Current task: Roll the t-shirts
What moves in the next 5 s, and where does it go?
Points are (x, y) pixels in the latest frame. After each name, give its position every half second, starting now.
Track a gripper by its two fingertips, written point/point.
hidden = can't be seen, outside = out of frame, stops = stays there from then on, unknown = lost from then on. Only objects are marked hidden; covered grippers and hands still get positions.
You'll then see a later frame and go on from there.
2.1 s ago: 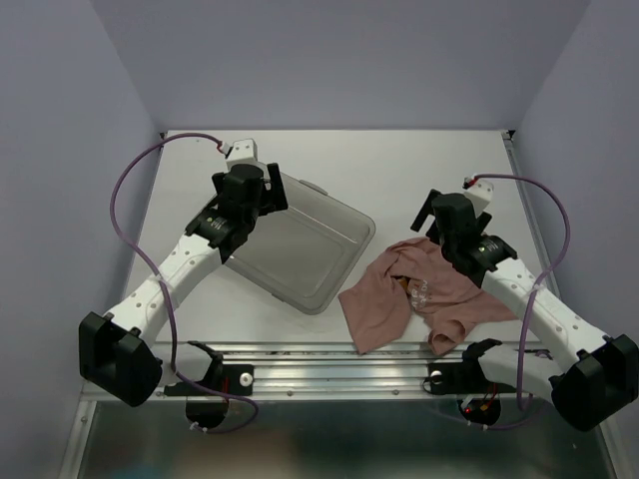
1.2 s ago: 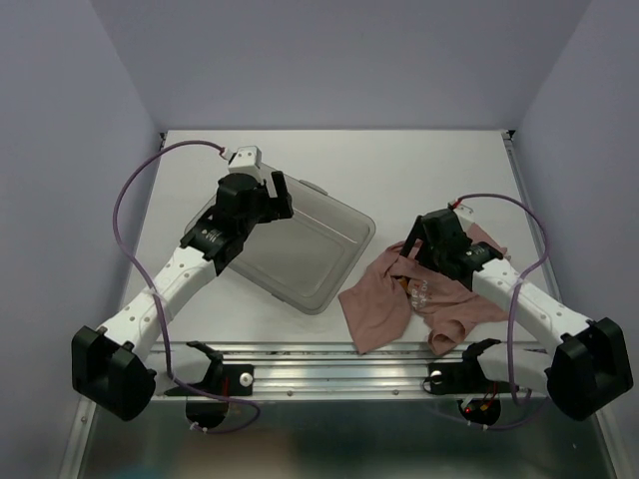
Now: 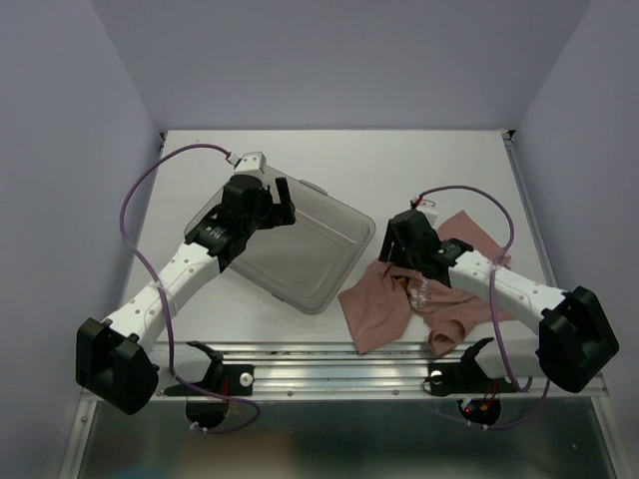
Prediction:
pink t-shirt: (434, 284) (434, 284) (441, 276) stops
clear plastic bin: (281, 237) (281, 237) (281, 237) (281, 237) (268, 226) (255, 213) (245, 204) (245, 204) (245, 204) (242, 191) (242, 177)
robot's left gripper: (261, 210)/(293, 207) (265, 214)/(295, 210) (338, 261)/(364, 272) (337, 271)/(350, 278) (322, 238)/(328, 241) (323, 190)/(333, 195) (303, 186)/(327, 193) (286, 280)/(308, 282) (280, 280)/(302, 279) (267, 245)/(289, 244) (270, 217)/(291, 217)
robot's right gripper: (383, 250)/(405, 255) (389, 254)/(389, 254) (431, 232)/(431, 232) (431, 237)/(431, 237) (430, 237)/(430, 237) (430, 240)/(430, 240) (430, 240)/(430, 240) (426, 246)/(426, 246) (425, 242)/(425, 242) stops

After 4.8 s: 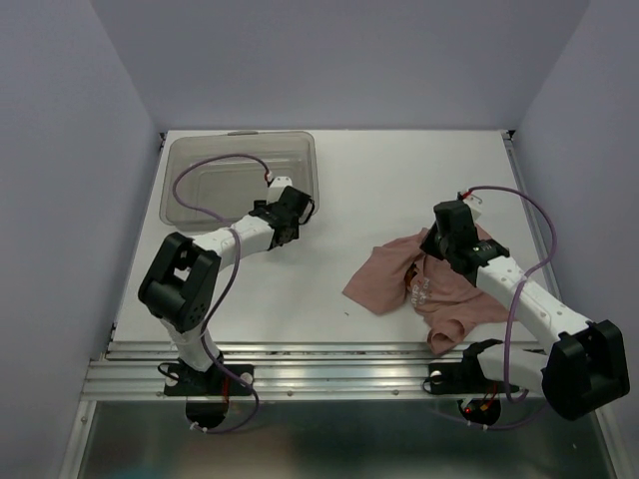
pink t-shirt: (440, 275) (440, 275) (440, 275) (440, 275) (440, 275) (441, 275) (439, 260) (422, 222) (426, 231) stops
robot's left gripper: (264, 230)/(285, 229) (288, 210)/(309, 211) (294, 222)/(317, 223) (292, 225)/(315, 225) (290, 225)/(313, 224) (284, 225)/(307, 224) (285, 209)/(309, 205) (315, 212)/(341, 210) (358, 197)/(381, 193) (394, 216)/(415, 214) (419, 218)/(420, 218)
robot's right gripper: (426, 240)/(426, 240) (418, 232)/(441, 240) (371, 249)/(397, 249) (378, 266)/(398, 265) (354, 279)/(375, 275) (356, 279)/(356, 279) (356, 169)/(356, 169) (437, 102)/(437, 102) (488, 160)/(488, 160) (493, 180)/(493, 180) (484, 184)/(484, 184)

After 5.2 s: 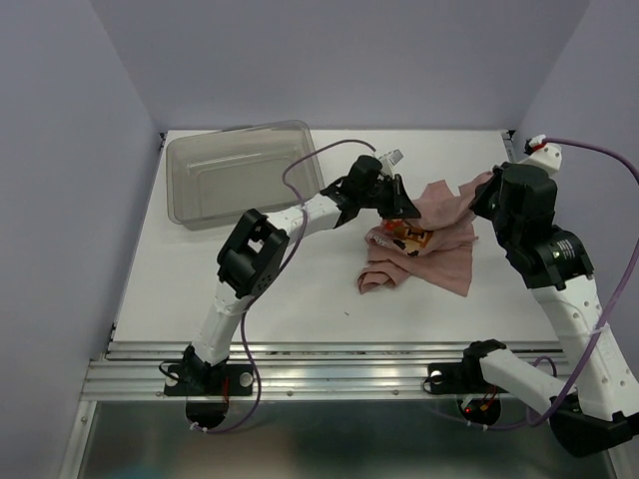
pink t-shirt: (426, 236) (425, 237) (424, 237) (408, 224) (336, 166) (360, 212) (378, 224) (395, 237) (401, 242) (401, 242) (395, 235)
robot's left gripper: (419, 214)/(419, 214) (372, 197)/(396, 194) (371, 238)/(390, 239) (370, 212)/(370, 212) (313, 104)/(313, 104) (358, 122)/(358, 122) (373, 184)/(402, 191) (326, 270)/(352, 270) (324, 296)/(351, 296) (330, 303)/(348, 303) (309, 248)/(309, 248)
robot's right gripper: (482, 185)/(482, 185) (470, 192)/(470, 192) (469, 191)/(469, 191) (468, 191)/(468, 191) (498, 146)/(498, 146) (517, 162)/(517, 162) (460, 207)/(495, 222) (436, 201)/(470, 215) (425, 201)/(459, 214) stops

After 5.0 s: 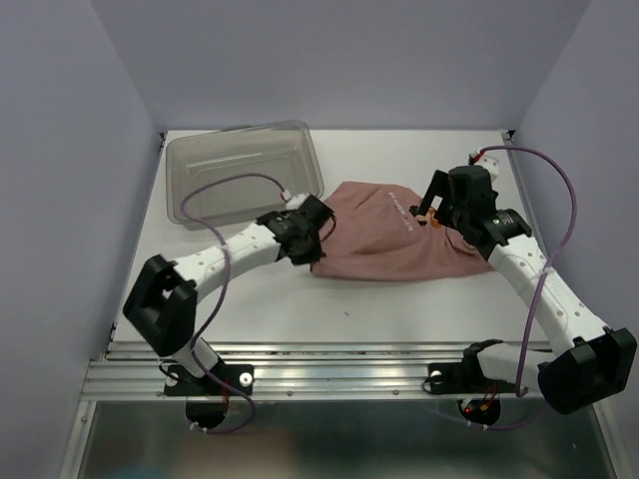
pink t-shirt: (397, 236) (359, 234) (359, 234) (357, 225) (363, 222) (365, 233) (363, 235) (355, 237) stops
robot's left gripper: (315, 259)/(315, 259) (269, 200)/(269, 200) (269, 203)/(269, 203) (273, 199)/(273, 199) (271, 188)/(271, 188) (269, 196)/(269, 196) (269, 197)/(269, 197) (266, 207)/(266, 207) (257, 211)/(257, 211) (257, 209)/(257, 209) (262, 207)/(262, 207)
robot's right gripper: (427, 203)/(460, 215) (420, 216)/(442, 220) (394, 269)/(417, 270) (419, 239)/(419, 239) (463, 193)/(463, 193) (441, 259)/(455, 267) (421, 274)/(438, 283) (382, 302)/(382, 302) (382, 277)/(396, 282) (398, 316)/(398, 316) (418, 263)/(418, 263)

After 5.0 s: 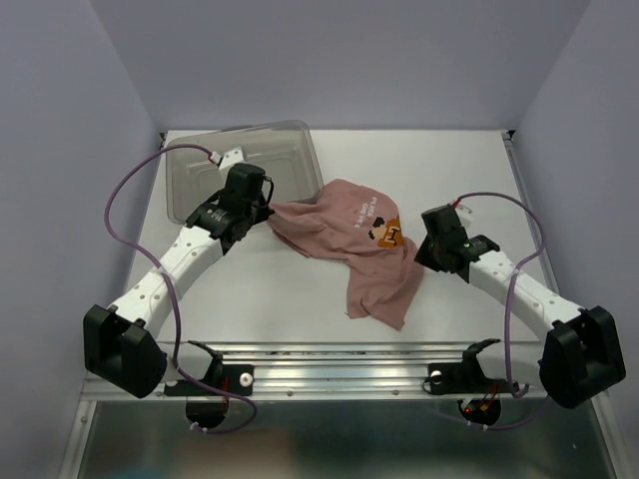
pink t-shirt: (356, 242) (357, 239) (360, 234) (363, 227) (363, 227) (362, 228) (362, 230) (362, 232) (362, 232) (367, 236) (367, 241)
robot's left gripper: (263, 207)/(263, 207) (263, 206)/(263, 206) (267, 206)/(267, 206) (269, 210)/(269, 210) (272, 211)/(272, 211) (271, 211)/(271, 211) (266, 211)/(266, 211) (265, 211)/(265, 211) (266, 210)/(266, 210) (267, 227)/(267, 227) (255, 274)/(280, 262)
robot's right gripper: (421, 258)/(421, 258) (408, 280)/(428, 290) (415, 257)/(415, 257) (425, 211)/(444, 225) (446, 254)/(458, 266) (438, 269)/(438, 269) (402, 290)/(415, 303) (405, 290)/(421, 308) (408, 295)/(408, 295) (435, 300)/(435, 300) (444, 308)/(444, 308)

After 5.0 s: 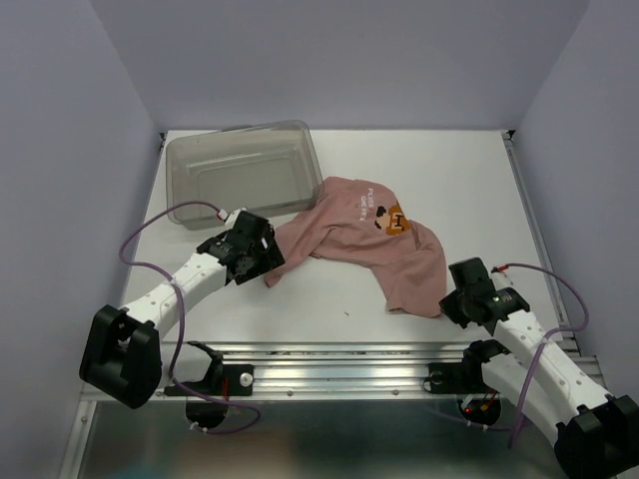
pink t-shirt: (367, 241) (367, 241) (367, 241) (367, 241) (367, 238) (366, 222) (380, 188) (392, 169) (394, 207) (396, 245) (407, 246)
robot's left gripper: (254, 274)/(280, 262) (256, 287)/(272, 277) (263, 282)/(277, 273) (275, 271)/(275, 271) (275, 270)/(275, 270) (286, 201)/(286, 201) (257, 115)/(257, 115) (212, 89)/(212, 89) (297, 76)/(297, 76) (350, 129)/(350, 129) (364, 141)/(364, 141)
robot's right gripper: (444, 308)/(444, 308) (443, 304)/(443, 304) (439, 303)/(439, 303) (432, 296)/(443, 311) (432, 300)/(441, 311) (462, 203)/(462, 203) (536, 73)/(536, 73) outside outside (537, 163)/(537, 163) (524, 194)/(524, 194)

